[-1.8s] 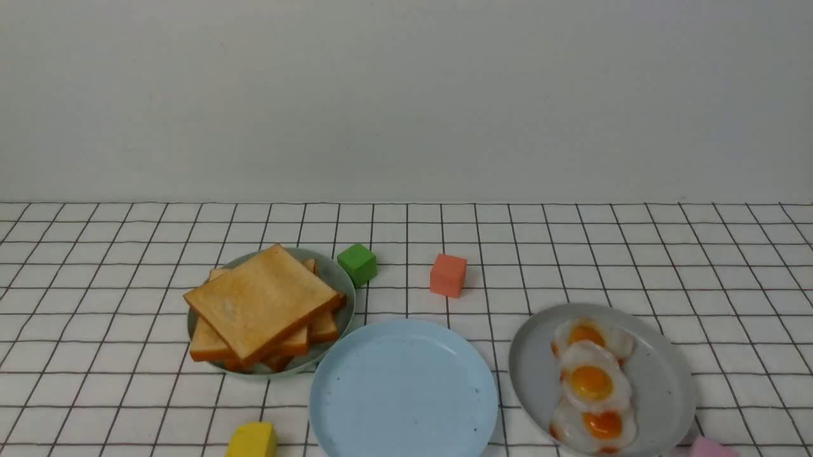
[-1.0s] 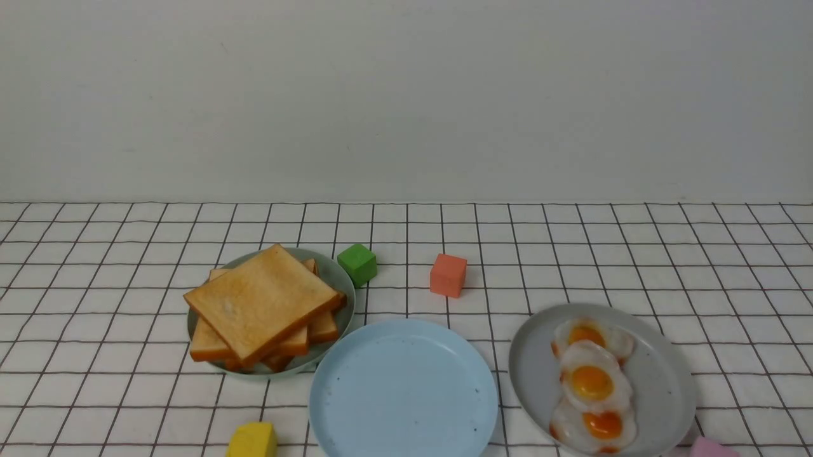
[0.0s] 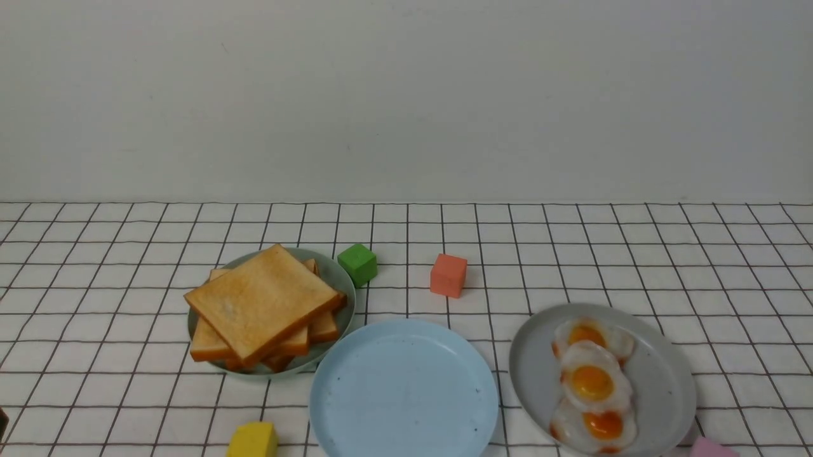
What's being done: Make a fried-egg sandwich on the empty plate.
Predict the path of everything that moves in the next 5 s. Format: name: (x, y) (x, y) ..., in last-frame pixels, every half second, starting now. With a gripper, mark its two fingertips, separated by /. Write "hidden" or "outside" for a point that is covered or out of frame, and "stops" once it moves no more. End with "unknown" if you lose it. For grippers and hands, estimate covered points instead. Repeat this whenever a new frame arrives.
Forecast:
toast slice: (263, 302) (263, 302) (263, 302) (263, 302) (263, 302) (263, 302) (263, 302) (265, 302) (253, 269) (358, 357) (403, 385)
robot's left gripper: outside outside outside (74, 337)/(105, 323) (160, 304)/(183, 285) (160, 295)/(193, 266) (182, 304)/(210, 275) (203, 307)/(217, 293) (193, 268)/(199, 263) (330, 283)/(335, 284) (369, 335)/(376, 337)
robot's right gripper: outside outside outside (783, 342)/(812, 344) (732, 420)/(768, 407) (729, 449)/(765, 434) (728, 454)/(763, 438) outside/(765, 449) outside/(766, 454) outside/(777, 447) outside/(780, 444)

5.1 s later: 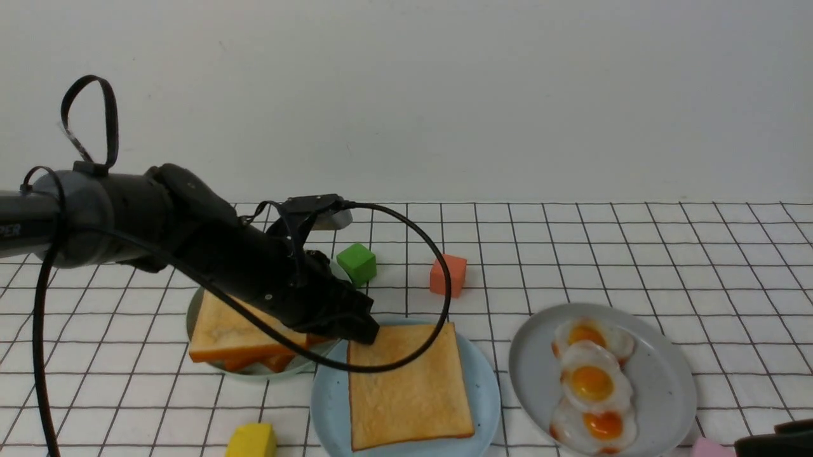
fried egg: (594, 377) (594, 377) (594, 377) (594, 377) (584, 377) (612, 372) (614, 369) (611, 369) (603, 378) (601, 380) (596, 379)
fried egg: (593, 423) (593, 423) (593, 423) (593, 423) (583, 423) (606, 425) (610, 425) (609, 425) (600, 425) stops
robot's left gripper: (369, 335)/(375, 336) (337, 334)/(375, 344) (344, 257)/(380, 276) (383, 425)/(383, 425) (385, 414)/(385, 414) (379, 424)/(379, 424) (369, 447)/(369, 447) (364, 446)/(364, 446) stops
robot's right gripper: outside/(779, 444) (701, 396)/(741, 391) (662, 345)/(699, 355) (612, 356)/(642, 362) (598, 376)/(614, 381) (635, 365)/(640, 367) (637, 349)/(640, 351) (633, 344)/(635, 346) (628, 368)/(636, 372) (620, 358)/(643, 368) (607, 370)/(622, 378)

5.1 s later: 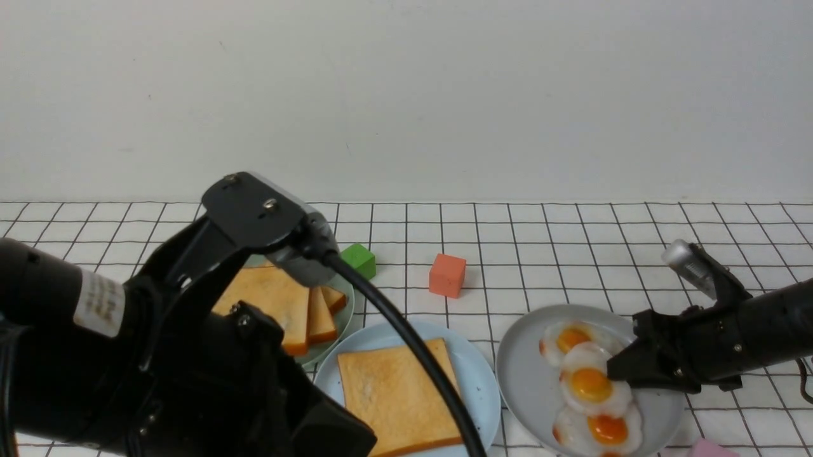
toast slice: (253, 312) (253, 312) (253, 312) (253, 312) (253, 312) (253, 312) (253, 312) (253, 312) (391, 339) (400, 382) (405, 382)
fried egg: (594, 378) (597, 364) (513, 376) (429, 388) (395, 392) (395, 392) (395, 392) (395, 392) (395, 392) hidden hidden
robot's left gripper: (360, 445)/(363, 449) (318, 430)/(322, 434) outside outside (221, 370)/(222, 370) (208, 307)/(209, 306) (192, 323)/(230, 307) (212, 327)/(221, 323) (337, 341)/(344, 337) (354, 398)/(362, 393) (333, 382)/(375, 346)
robot's right gripper: (608, 372)/(619, 379) (614, 357)/(621, 360) (452, 339)/(460, 341) (409, 369)/(435, 371) (539, 311)/(589, 293) (624, 389)/(679, 351) (634, 433)/(687, 391) (633, 432)/(686, 391) (640, 436)/(695, 399) (642, 441)/(697, 403) (775, 395)/(782, 390)

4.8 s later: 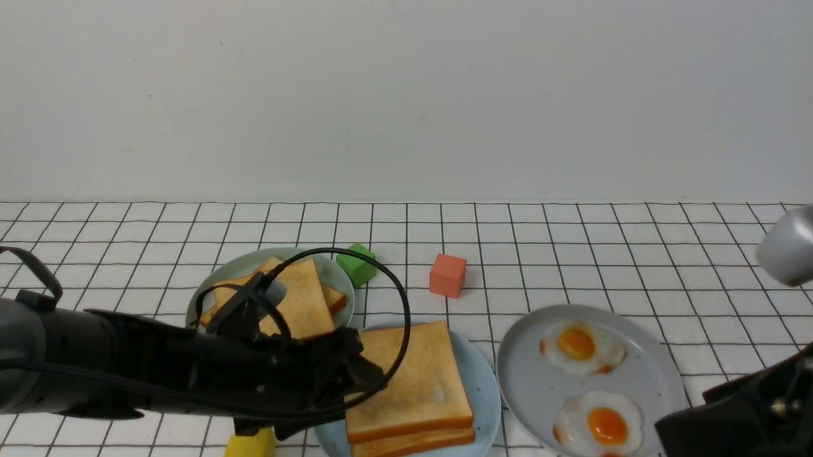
robot's left gripper: (350, 406)/(383, 381) (234, 318)/(278, 291) outside outside outside outside stops
robot's right gripper: (665, 444)/(708, 411) outside (807, 397)/(807, 396) (811, 383)/(812, 382) (810, 384)/(812, 382) (809, 384)/outside (809, 385)/outside outside outside stops

